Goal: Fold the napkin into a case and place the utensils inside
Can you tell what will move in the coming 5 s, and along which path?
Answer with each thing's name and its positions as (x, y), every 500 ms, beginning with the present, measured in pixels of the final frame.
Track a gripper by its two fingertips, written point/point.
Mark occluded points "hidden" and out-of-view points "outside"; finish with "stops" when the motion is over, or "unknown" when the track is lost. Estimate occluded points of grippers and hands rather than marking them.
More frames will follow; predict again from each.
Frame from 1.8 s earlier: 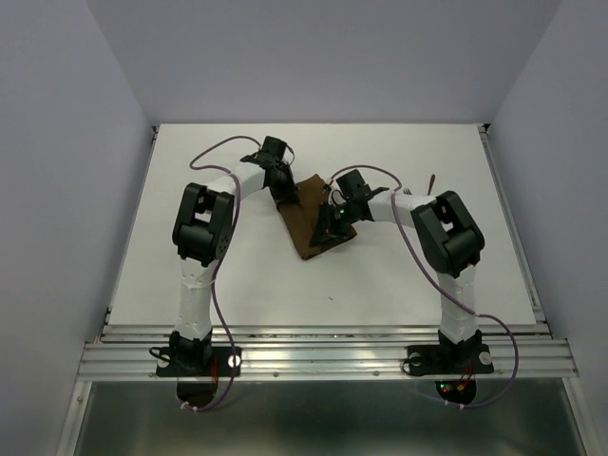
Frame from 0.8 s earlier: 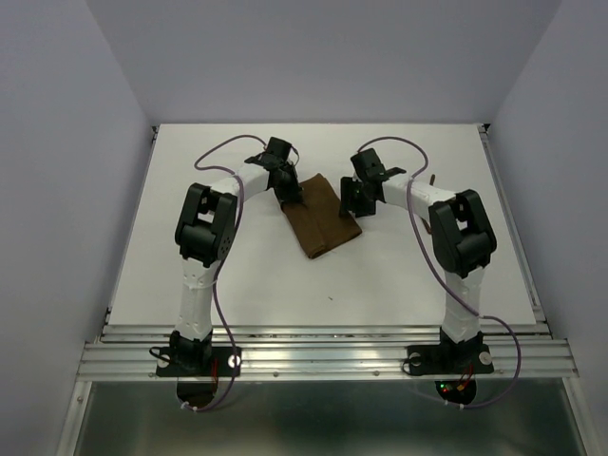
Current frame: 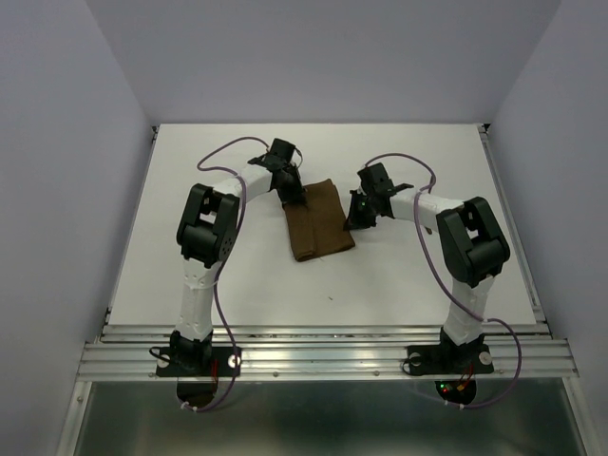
robot's right gripper: (345, 228)/(345, 228) (345, 229)/(345, 229) (344, 229)/(344, 229) (344, 229)/(344, 229) (343, 229)/(343, 229) (343, 229)/(343, 229) (343, 229)/(343, 229) (339, 228)/(351, 231) (315, 226)/(330, 230) (301, 245)/(315, 250) (297, 245)/(309, 251)

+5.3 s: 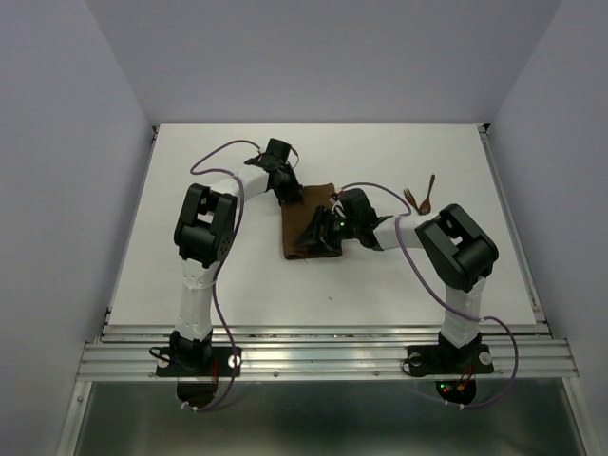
robot's left gripper: (302, 199)/(302, 199) (302, 199)/(302, 199) (302, 199)/(302, 199) (302, 199)/(302, 199) (302, 199)/(302, 199) (301, 200)/(301, 200) (303, 192)/(314, 187) (297, 210)/(297, 210) (291, 233)/(291, 233) (291, 238)/(291, 238) (289, 248)/(289, 248)
robot's right gripper: (295, 244)/(306, 252) (293, 242)/(304, 250) (292, 241)/(301, 249) (295, 243)/(297, 245) (297, 243)/(297, 243) (299, 241)/(299, 241) (301, 247)/(301, 247) stops

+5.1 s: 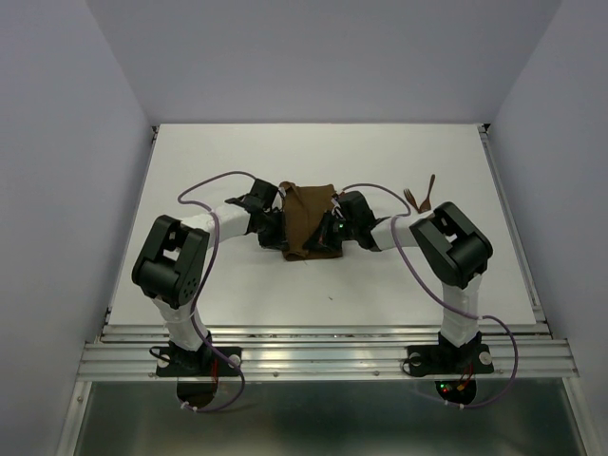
brown cloth napkin: (311, 222) (313, 222) (314, 223) (314, 225) (314, 226) (315, 227) (315, 229) stops
robot's left gripper: (289, 249)/(289, 249) (293, 249)/(293, 249) (295, 253)/(295, 253) (297, 254)/(297, 254) (297, 241)/(297, 241) (290, 231)/(290, 231) (289, 221)/(289, 221) (260, 206)/(260, 206) (270, 215)/(270, 215) (281, 208)/(281, 208) (286, 206)/(286, 206)
robot's right gripper: (304, 246)/(304, 246) (305, 237)/(312, 239) (300, 248)/(300, 248) (296, 261)/(296, 261) (296, 262)/(296, 262) (298, 262)/(298, 262) (305, 266)/(305, 266) stops

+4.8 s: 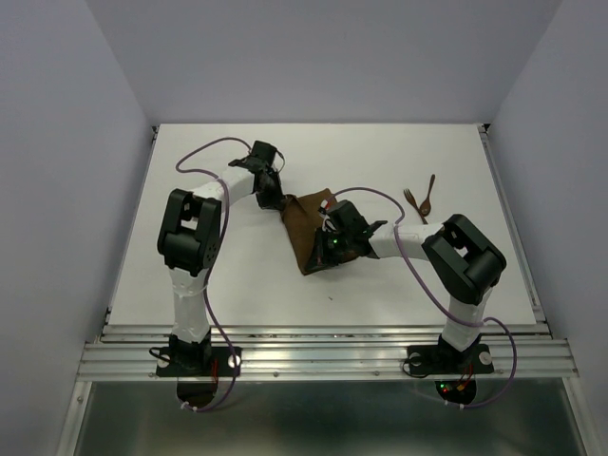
brown cloth napkin: (316, 231) (320, 232) (322, 233) (329, 233) stops
robot's left gripper: (283, 209)/(283, 209) (290, 207)/(290, 207) (294, 202)/(294, 202) (300, 205)/(300, 205) (302, 203)/(302, 203) (303, 205)/(303, 205) (304, 205)/(304, 205) (308, 185)/(308, 185) (308, 198)/(308, 198) stops
robot's right gripper: (307, 268)/(307, 268) (307, 268)/(307, 268) (307, 268)/(307, 268) (319, 233)/(327, 234) (309, 203)/(309, 203) (307, 200)/(307, 200) (314, 202)/(314, 202) (314, 202)/(314, 202) (314, 202)/(314, 202) (319, 201)/(321, 202) (324, 198)/(331, 199)

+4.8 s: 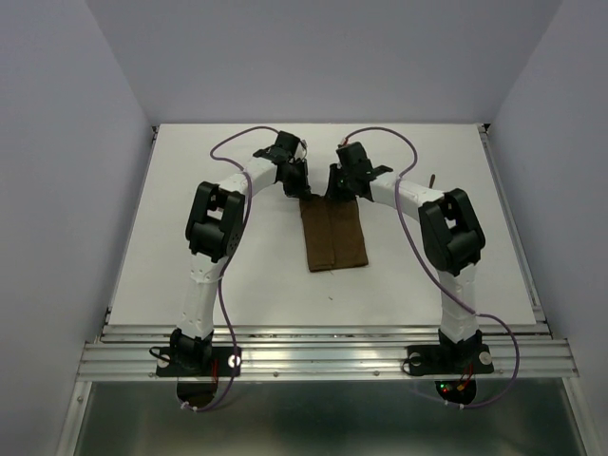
brown cloth napkin: (333, 233) (333, 233) (333, 233) (333, 233) (333, 232) (333, 232) (334, 229) (335, 229) (337, 230) (334, 236) (322, 255)
robot's left gripper: (312, 199)/(312, 199) (313, 198)/(313, 198) (313, 198)/(313, 198) (313, 198)/(313, 198) (313, 198)/(313, 198) (314, 199)/(314, 199) (311, 197)/(311, 197) (298, 202)/(298, 202) (309, 206)/(309, 206) (288, 220)/(288, 220) (280, 241)/(280, 241)
robot's right gripper: (325, 198)/(329, 198) (322, 196)/(327, 196) (317, 197)/(317, 197) (317, 198)/(317, 198) (321, 198)/(321, 198) (322, 198)/(322, 198) (325, 197)/(325, 197) (325, 197)/(325, 197) (324, 198)/(324, 198) (309, 208)/(309, 208) (290, 235)/(290, 235)

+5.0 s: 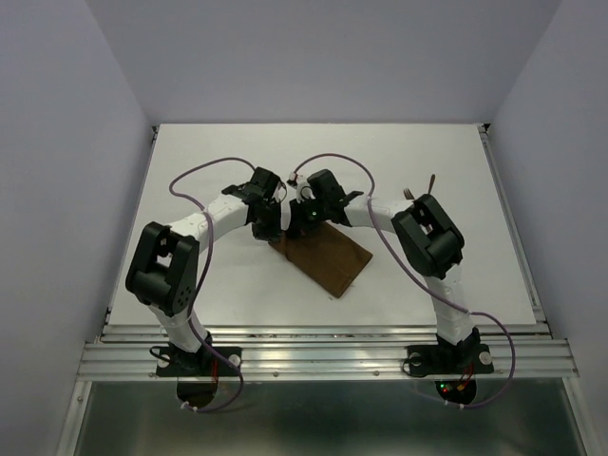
brown cloth napkin: (322, 255) (325, 258) (328, 262) (329, 263) (331, 263) (333, 262) stops
robot's left gripper: (280, 241)/(280, 241) (286, 242)/(286, 242) (291, 238)/(291, 238) (293, 238)/(293, 238) (296, 238)/(296, 238) (299, 238)/(299, 238) (301, 238)/(301, 238) stops
robot's right gripper: (290, 235)/(290, 235) (294, 238)/(294, 238) (306, 230)/(312, 228) (324, 220)/(342, 217) (322, 225)/(331, 223) (325, 226)/(325, 226) (320, 226)/(320, 226) (310, 232)/(310, 232) (310, 228)/(310, 228) (309, 226)/(309, 226) (305, 236)/(305, 236)

